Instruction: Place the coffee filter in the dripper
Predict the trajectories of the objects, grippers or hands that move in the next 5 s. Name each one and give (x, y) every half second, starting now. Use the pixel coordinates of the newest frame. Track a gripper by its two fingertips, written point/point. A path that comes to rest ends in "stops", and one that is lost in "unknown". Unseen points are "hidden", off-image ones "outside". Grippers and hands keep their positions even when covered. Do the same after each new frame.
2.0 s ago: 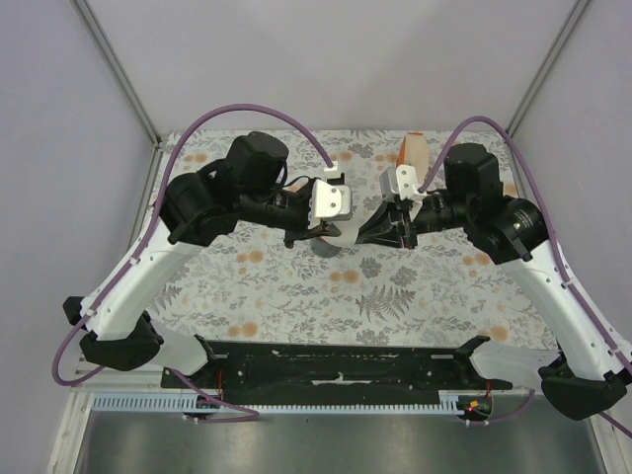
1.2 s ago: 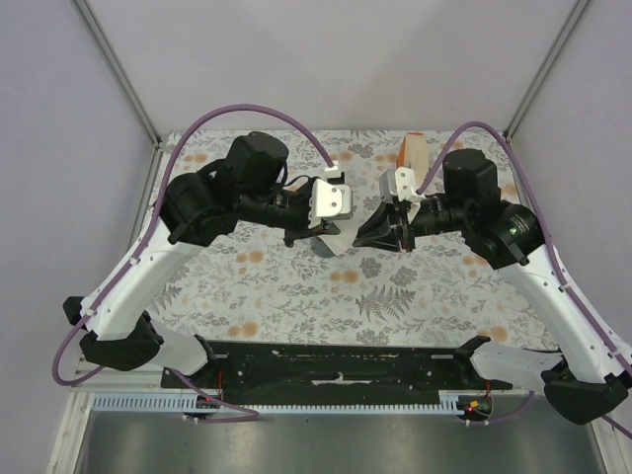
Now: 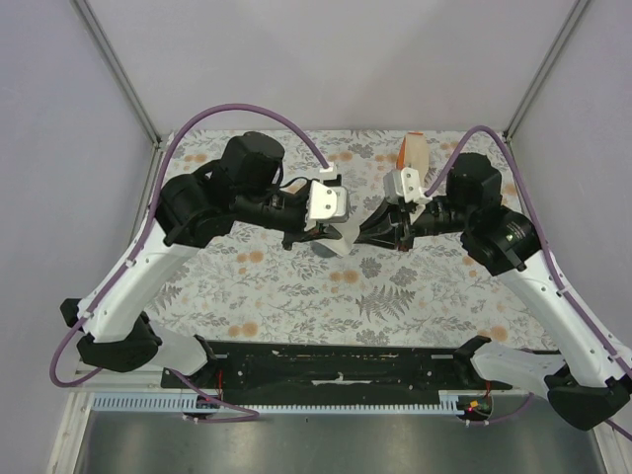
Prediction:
white paper coffee filter: (342, 232) (340, 228) (338, 185) (340, 173) (341, 175) hidden hidden hidden hidden hidden hidden
robot's left gripper: (342, 236)/(342, 236) (342, 228)/(342, 236) (321, 162)/(336, 198) (324, 173)/(336, 196) (327, 176)/(335, 191) (325, 180)/(325, 180) (321, 171)/(321, 171) (323, 157)/(338, 175) (328, 153)/(338, 162) (328, 156)/(339, 166) (329, 165)/(329, 165)
robot's right gripper: (348, 238)/(348, 237) (346, 231)/(346, 231) (346, 204)/(346, 204) (337, 190)/(337, 190) (332, 188)/(332, 188) (333, 185)/(333, 185) (337, 178)/(337, 178) (333, 179)/(333, 179) (333, 180)/(333, 180) (332, 178)/(332, 178) (339, 176)/(339, 176)

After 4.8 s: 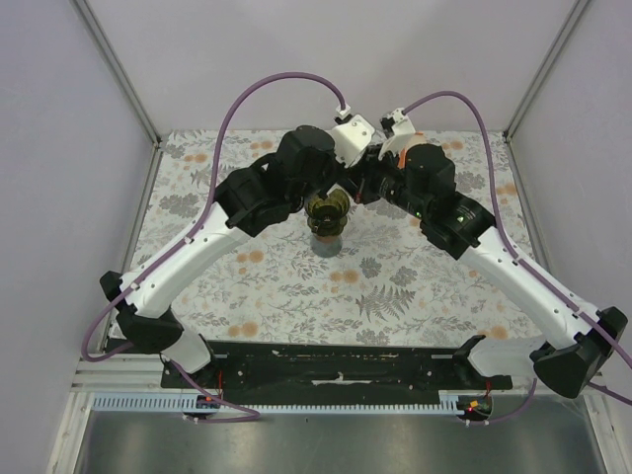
robot's left gripper: (330, 164)/(330, 164) (328, 170)/(328, 170) (326, 162)/(326, 162) (323, 149)/(325, 152) (325, 152)/(325, 152) (325, 138)/(325, 138) (319, 135)/(319, 135) (322, 131)/(322, 131) (319, 131)/(319, 131) (317, 138)/(317, 138) (321, 152)/(321, 152)
robot's right gripper: (336, 175)/(336, 175) (333, 169)/(338, 168) (340, 160)/(340, 160) (343, 166)/(343, 166) (343, 167)/(344, 167) (340, 156)/(345, 156) (354, 156)/(356, 155) (343, 157)/(346, 157) (357, 157)/(357, 157) (364, 178)/(379, 163) (335, 217)/(340, 190)

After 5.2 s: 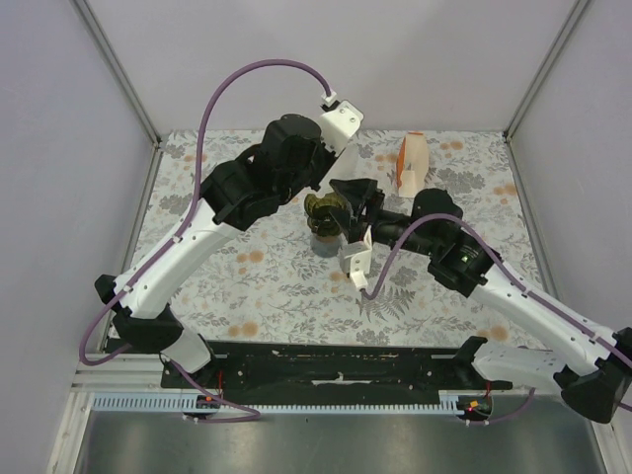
white paper coffee filter: (339, 166) (332, 177) (329, 183) (330, 189) (327, 192) (329, 195) (331, 196) (331, 198) stops
robot's left gripper: (323, 155)/(323, 155) (320, 156)/(320, 156) (313, 165)/(313, 165) (313, 177)/(313, 177) (314, 186)/(314, 186) (318, 191)/(319, 192) (316, 186)/(324, 194) (311, 181)/(324, 190) (292, 171)/(311, 180) (279, 180)/(299, 188) (277, 188)/(297, 195)
robot's right gripper: (329, 207)/(329, 183) (327, 186)/(327, 185) (329, 207)/(329, 207) (333, 212)/(333, 212) (337, 220)/(335, 208) (339, 209)/(339, 192) (334, 191)/(335, 186) (326, 198)/(326, 198) (325, 209)/(325, 209) (328, 212)/(328, 212) (333, 213)/(333, 213)

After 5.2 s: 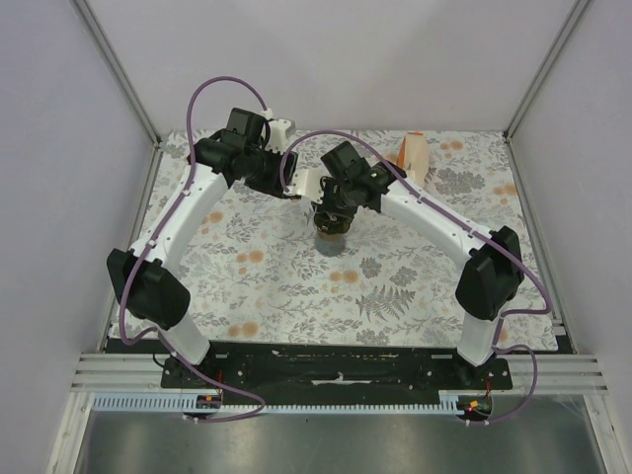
robot's left gripper: (277, 189)/(297, 196) (296, 182)/(313, 182) (301, 182)/(319, 184) (303, 186)/(318, 190) (304, 191)/(316, 194) (307, 194)/(316, 196) stops
robot's right gripper: (333, 211)/(333, 211) (313, 222)/(313, 222) (317, 215)/(317, 215) (320, 216)/(320, 216) (315, 207)/(314, 207) (318, 203)/(317, 201) (317, 211)/(315, 181) (312, 230)/(317, 199) (318, 234)/(324, 215) (321, 227)/(322, 223) (317, 238)/(322, 216)

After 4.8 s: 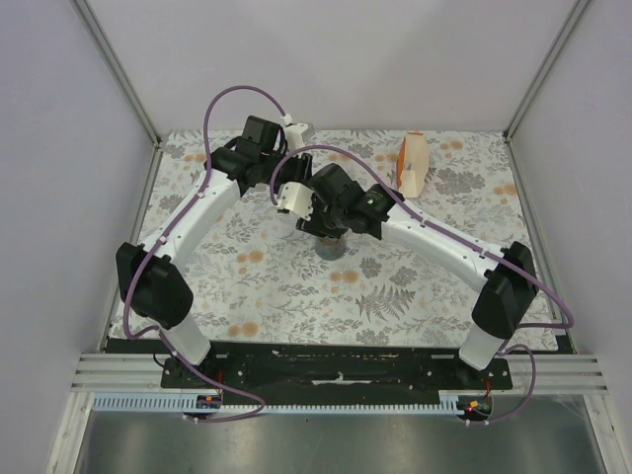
robot's left gripper: (308, 195)/(317, 198) (307, 195)/(316, 198) (307, 194)/(316, 198) (306, 197)/(316, 201) (305, 201)/(315, 205) (304, 200)/(316, 206) (303, 193)/(319, 201) (301, 187)/(320, 197) (290, 170)/(311, 179) (211, 170)/(236, 169) (198, 221)/(222, 217)
robot's right gripper: (320, 233)/(324, 218) (311, 237)/(317, 209) (332, 199)/(349, 176) (334, 200)/(354, 185) (333, 207)/(352, 193) (332, 204)/(352, 188) (333, 201)/(352, 184) (334, 192)/(354, 174) (347, 180)/(370, 161) (432, 176)/(466, 176) (455, 202)/(487, 212)

